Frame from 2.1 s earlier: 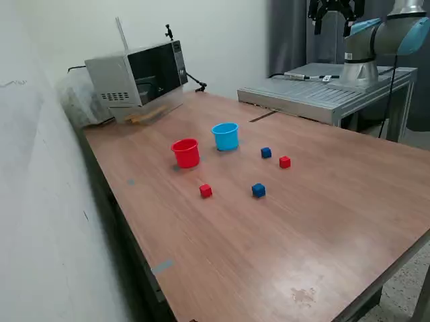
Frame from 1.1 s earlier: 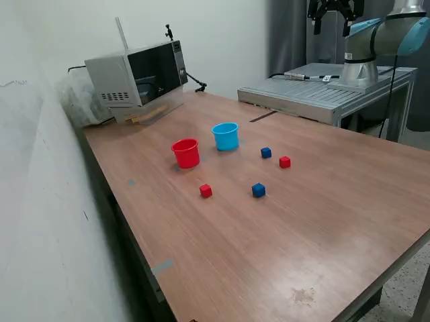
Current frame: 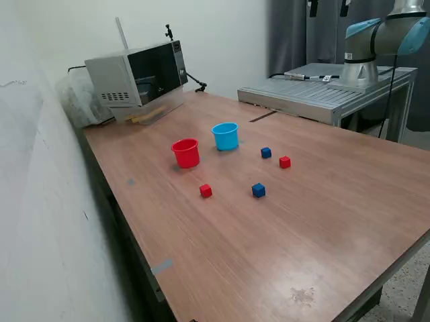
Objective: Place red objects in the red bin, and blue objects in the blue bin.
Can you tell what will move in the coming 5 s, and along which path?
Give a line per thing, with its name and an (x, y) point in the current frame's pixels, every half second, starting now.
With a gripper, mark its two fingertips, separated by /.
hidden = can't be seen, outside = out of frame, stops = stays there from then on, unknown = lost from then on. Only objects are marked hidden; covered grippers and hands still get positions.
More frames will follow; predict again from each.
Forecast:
gripper: (313, 18)/(341, 18) (298, 23)/(325, 23) (283, 65)/(305, 68) (274, 101)/(291, 108) (271, 117)/(286, 125) (269, 127)/(283, 136) (266, 130)/(279, 139) (265, 133)/(278, 142) (262, 134)/(274, 144) (261, 136)/(272, 146) (261, 140)/(273, 150)

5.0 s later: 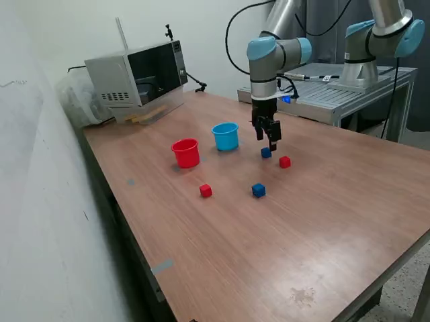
blue cube: (266, 153) (266, 153) (266, 153) (266, 153) (266, 153) (261, 145) (246, 127) (230, 118) (222, 116) stops
gripper: (261, 140)/(273, 150) (263, 144)/(275, 154) (262, 146)/(275, 157) (261, 147)/(273, 157) (267, 155)/(267, 155) (263, 150)/(263, 150) (249, 128)/(249, 128) (227, 120)/(227, 120) (222, 119)/(222, 119) stops

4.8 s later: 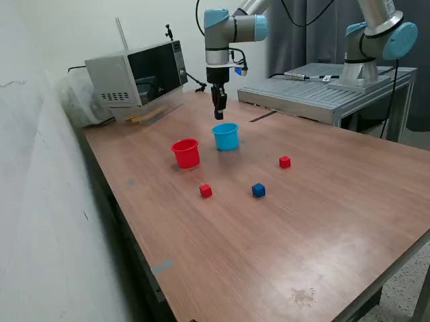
gripper: (220, 117)/(220, 117) (217, 110)/(222, 117) (216, 106)/(222, 113) (223, 90)/(233, 96) (243, 81)/(260, 86) (258, 87)/(281, 92) (263, 118)/(288, 126) (260, 147)/(283, 158) (258, 163)/(280, 176) (254, 170)/(275, 184) (249, 172)/(268, 185)

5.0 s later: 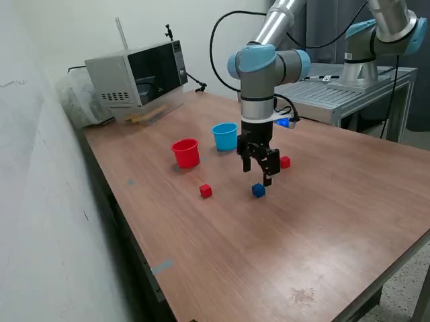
blue cube: (259, 190) (259, 190) (259, 190) (259, 190) (260, 191) (260, 191) (250, 169) (234, 135) (230, 119) (230, 111) (229, 112)
gripper: (249, 172)/(268, 185) (250, 174)/(269, 187) (250, 177)/(269, 190) (250, 178)/(269, 191) (260, 189)/(260, 189) (261, 189)/(261, 189) (255, 175)/(255, 175) (235, 133)/(235, 133) (226, 111)/(226, 111) (231, 108)/(231, 108) (231, 108)/(231, 108)

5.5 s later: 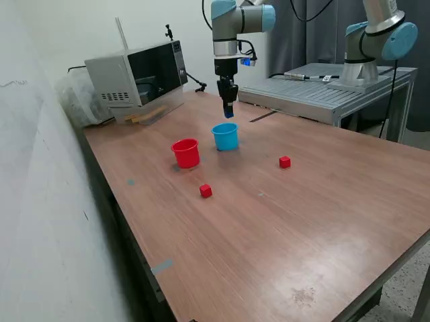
blue cube: (228, 113) (228, 121) (225, 123) (224, 123) hidden hidden hidden hidden hidden hidden hidden
gripper: (229, 110)/(229, 110) (228, 119)/(228, 119) (224, 121)/(224, 121) (223, 121)/(223, 121) (222, 121)/(222, 121) (218, 112)/(226, 119) (228, 85)/(240, 89) (265, 64)/(287, 65) (279, 94)/(301, 98) (274, 128)/(292, 136) (273, 138)/(290, 147)

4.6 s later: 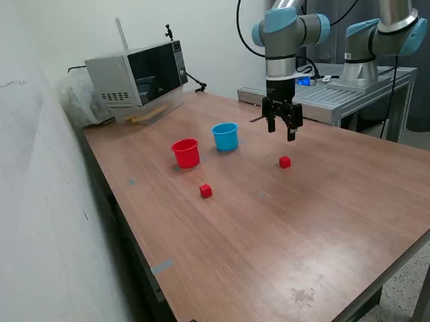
gripper: (273, 132)/(291, 140) (272, 139)/(290, 148) (271, 143)/(288, 152) (273, 146)/(289, 155) (275, 148)/(291, 158) (276, 151)/(294, 160) (279, 153)/(297, 162) (280, 155)/(299, 165) (279, 156)/(298, 165) (283, 161)/(291, 165) (287, 164)/(287, 164)

